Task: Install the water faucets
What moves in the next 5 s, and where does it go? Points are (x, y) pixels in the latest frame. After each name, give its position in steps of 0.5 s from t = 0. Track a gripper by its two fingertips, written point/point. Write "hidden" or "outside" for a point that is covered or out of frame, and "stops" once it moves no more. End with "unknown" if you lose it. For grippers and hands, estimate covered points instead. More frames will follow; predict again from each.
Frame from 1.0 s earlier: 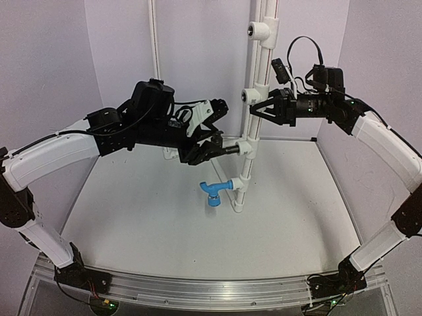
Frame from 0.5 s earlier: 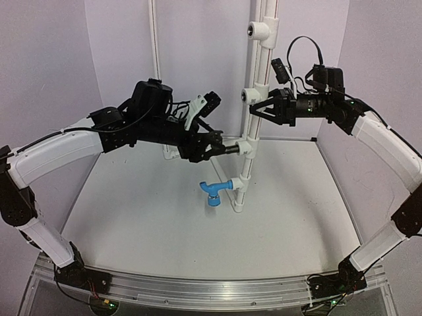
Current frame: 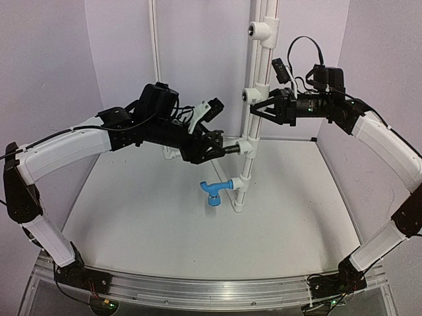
robot's left gripper: (217, 142)/(225, 154) (218, 142)/(223, 153) (213, 132)/(220, 156) (216, 140)/(224, 160) (217, 143)/(220, 154) (219, 144)/(221, 155) (222, 142)/(224, 155) (222, 140)/(226, 163) (226, 138)/(232, 161) (223, 141)/(226, 155) (223, 141)/(225, 152)

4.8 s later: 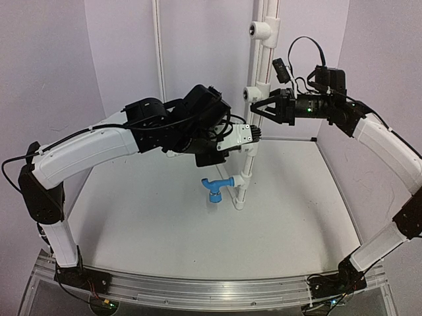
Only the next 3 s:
robot's left gripper: (223, 141)/(225, 152) (224, 140)/(225, 151) (225, 132)/(231, 161) (216, 109)/(239, 141) (152, 97)/(181, 93) (130, 142)/(152, 126) (116, 162)/(137, 144)
robot's right gripper: (251, 109)/(252, 105) (251, 109)/(252, 105) (251, 109)/(252, 105) (252, 110)/(253, 106) (252, 125)/(254, 120) (285, 114)/(288, 110) (306, 136)/(318, 138)

